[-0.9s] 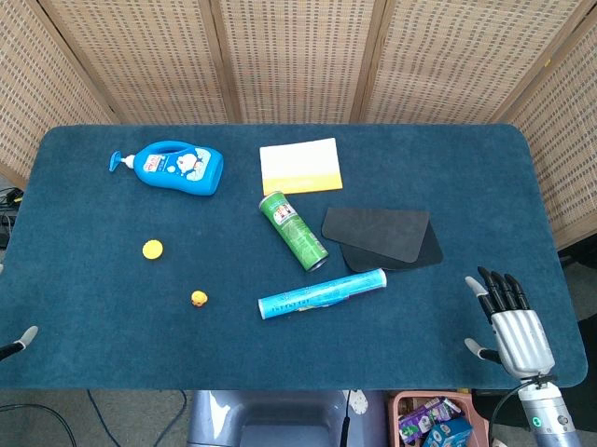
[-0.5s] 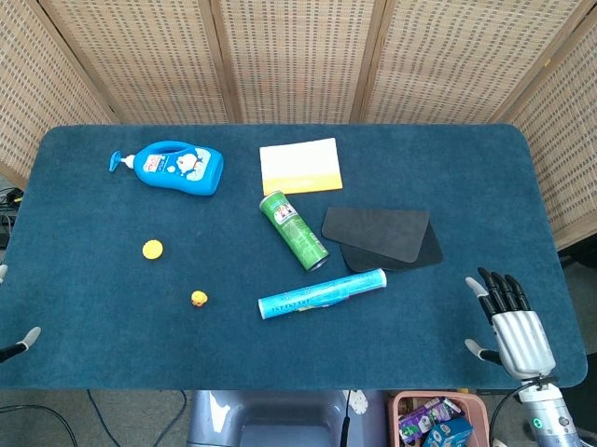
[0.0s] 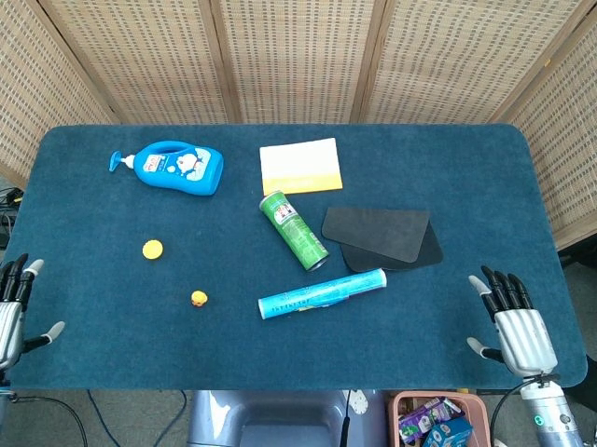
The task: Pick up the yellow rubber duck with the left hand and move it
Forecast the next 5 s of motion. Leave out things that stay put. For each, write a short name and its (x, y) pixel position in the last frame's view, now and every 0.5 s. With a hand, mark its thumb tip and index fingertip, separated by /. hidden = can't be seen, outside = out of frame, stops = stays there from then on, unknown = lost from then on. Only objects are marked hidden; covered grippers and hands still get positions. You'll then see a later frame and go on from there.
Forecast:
yellow rubber duck: (199, 298) (199, 298) (199, 298) (199, 298) (199, 298) (199, 299) (191, 291) (159, 270) (124, 252) (136, 247) (143, 246)
left robot hand: (63, 324)/(41, 262) (145, 323)/(156, 277) (183, 316)/(196, 280) (192, 308)/(202, 281) (191, 310)/(199, 286) (192, 308)/(198, 289) (186, 299)/(190, 283) (154, 278)/(155, 261) (120, 261)/(119, 244) (133, 255)/(132, 240) (140, 254)/(139, 237)
right robot hand: (469, 340)/(470, 277) (472, 338)/(475, 276) stops

